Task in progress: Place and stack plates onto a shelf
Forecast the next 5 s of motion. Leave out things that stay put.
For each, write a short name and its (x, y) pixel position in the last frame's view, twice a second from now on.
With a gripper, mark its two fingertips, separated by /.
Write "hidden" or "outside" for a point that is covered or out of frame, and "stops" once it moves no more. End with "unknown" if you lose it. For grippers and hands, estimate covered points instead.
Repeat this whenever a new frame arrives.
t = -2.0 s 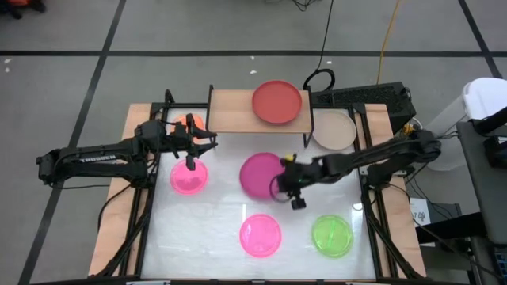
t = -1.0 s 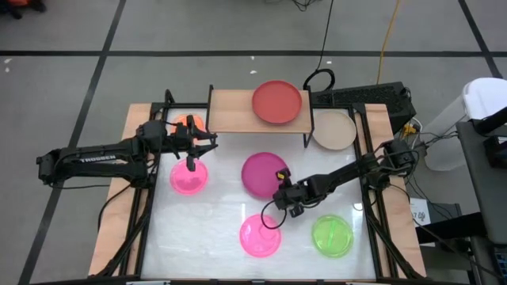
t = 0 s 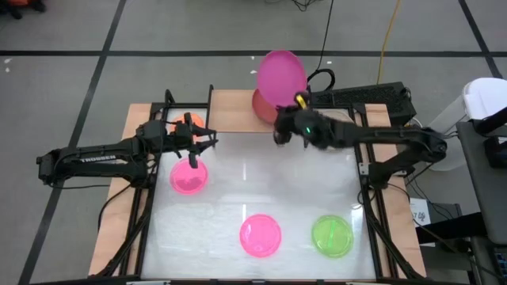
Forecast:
large magenta plate: (282, 79) (281, 90) (281, 99) stops
translucent pink plate: (189, 177) (189, 177) (189, 177) (189, 177) (189, 177) (189, 177) (189, 176) (189, 175) (188, 174) (192, 177) (222, 170)
robot's left gripper: (217, 132)/(218, 140) (216, 131)/(218, 139) (217, 131)/(218, 140) (217, 133)/(218, 140) (207, 139)/(210, 146) (194, 161)/(197, 168) (197, 179)/(201, 186) (197, 184)/(201, 191) (193, 184)/(197, 190) (197, 190)/(197, 190) (222, 193)/(222, 193)
robot's right gripper: (277, 106)/(277, 106) (278, 117)/(278, 117) (276, 118)/(279, 109) (284, 123)/(289, 113) (290, 158)/(292, 147) (295, 175)/(296, 163) stops

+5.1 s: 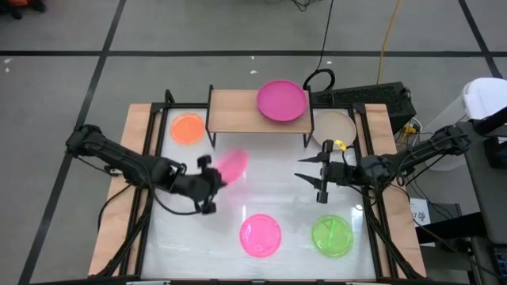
translucent pink plate: (230, 168) (238, 109) (235, 105) (234, 103) (234, 108) (233, 112) stops
robot's left gripper: (227, 184)/(227, 184) (237, 131)/(237, 131) (233, 122)/(233, 122) (234, 122)/(234, 122) (233, 121)/(234, 126) (229, 115)/(230, 124) (215, 112)/(217, 122) (216, 131)/(218, 140) (218, 138)/(220, 146) stops
robot's right gripper: (295, 172)/(297, 160) (297, 168)/(299, 156) (297, 168)/(299, 156) (296, 171)/(297, 159) (295, 171)/(297, 160) (300, 152)/(305, 142) (309, 136)/(316, 128) (324, 154)/(328, 146) (325, 149)/(330, 142) (327, 148)/(331, 141) (329, 153)/(329, 153)

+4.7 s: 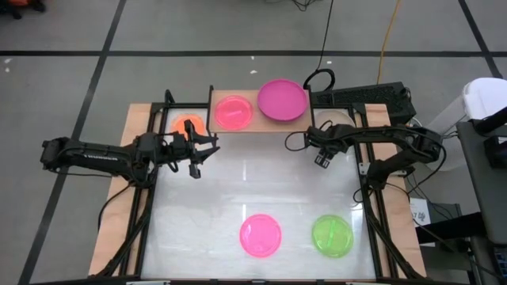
large beige plate: (334, 130) (335, 134) (342, 121) (320, 84) (308, 82) (298, 90) (287, 97) stops
robot's left gripper: (219, 139)/(220, 147) (219, 139)/(220, 147) (219, 140)/(221, 148) (219, 139)/(220, 147) (219, 139)/(220, 148) (219, 140)/(221, 148) (220, 140)/(221, 149) (217, 135)/(220, 143) (198, 137)/(203, 143) (190, 134)/(194, 140) (188, 139)/(192, 147)
robot's right gripper: (329, 148)/(333, 144) (333, 156)/(333, 156) (334, 138)/(334, 138) (316, 102)/(316, 102) (279, 104)/(279, 104) (284, 114)/(284, 114) (285, 118)/(286, 115) (284, 128)/(286, 123) (278, 175)/(278, 169) (292, 168)/(294, 162) (292, 168)/(294, 163)

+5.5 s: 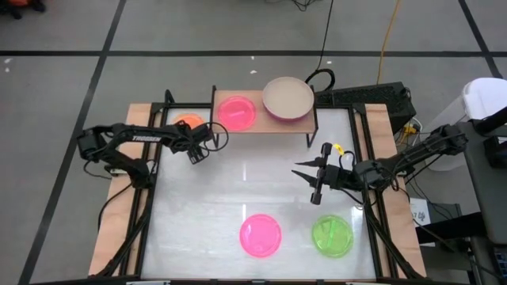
translucent orange plate: (188, 128) (188, 128) (188, 129) (184, 131) (183, 124) (189, 101) (220, 98) (237, 106) (238, 112) stops
robot's left gripper: (189, 136)/(194, 147) (189, 135)/(195, 144) (189, 142)/(191, 144) (188, 147)/(188, 147) (188, 138)/(188, 138) (193, 117)/(193, 117) (222, 115)/(222, 115) (235, 126)/(236, 127) (234, 118)/(236, 127) (234, 111)/(238, 119) (229, 119)/(233, 129)

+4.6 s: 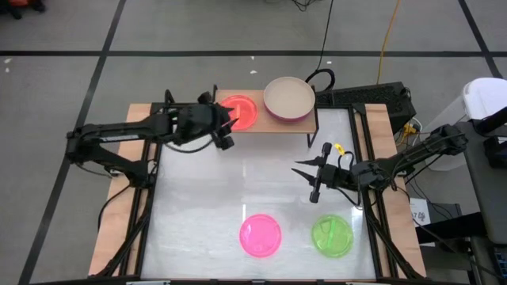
translucent green plate: (332, 236) (332, 236) (332, 236) (332, 236) (332, 236) (332, 236) (332, 236) (332, 236) (332, 236) (332, 236) (312, 233)
robot's left gripper: (234, 109)/(238, 118) (228, 125)/(232, 135) (228, 136)/(231, 146) (227, 137)/(231, 146) (229, 137)/(233, 146) (231, 140)/(234, 149) (231, 146)/(234, 156) (231, 162)/(233, 172) (231, 169)/(232, 179) (231, 169)/(232, 179) (231, 164)/(232, 175)
robot's right gripper: (292, 166)/(294, 161) (293, 167)/(294, 162) (292, 165)/(294, 160) (291, 168)/(292, 162) (288, 179)/(288, 173) (302, 190)/(302, 185) (320, 209)/(320, 202) (326, 214)/(325, 208) (325, 218)/(325, 211) (325, 217)/(325, 215) (312, 212)/(312, 212)

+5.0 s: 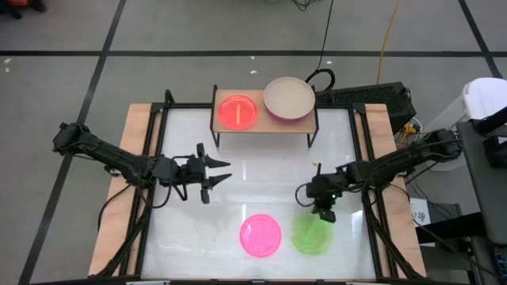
translucent green plate: (312, 233) (285, 187) (258, 142) (241, 110) (238, 107) (238, 112) stops
translucent pink plate: (260, 235) (260, 235) (260, 235) (260, 235) (260, 235) (260, 235) (260, 235) (260, 235) (260, 235) (257, 198) (253, 152)
robot's left gripper: (231, 164)/(232, 175) (231, 161)/(233, 171) (229, 154)/(232, 164) (226, 147)/(230, 157) (224, 141)/(228, 151) (227, 148)/(230, 158) (240, 184)/(239, 193) (243, 224)/(237, 227) (244, 233)/(237, 235) (245, 229)/(244, 230) (240, 177)/(239, 177)
robot's right gripper: (312, 212)/(312, 212) (289, 182)/(289, 182) (274, 136)/(274, 136) (255, 93)/(255, 93) (255, 92)/(255, 92) (252, 95)/(255, 90) (272, 153)/(272, 145) (290, 184)/(290, 175) stops

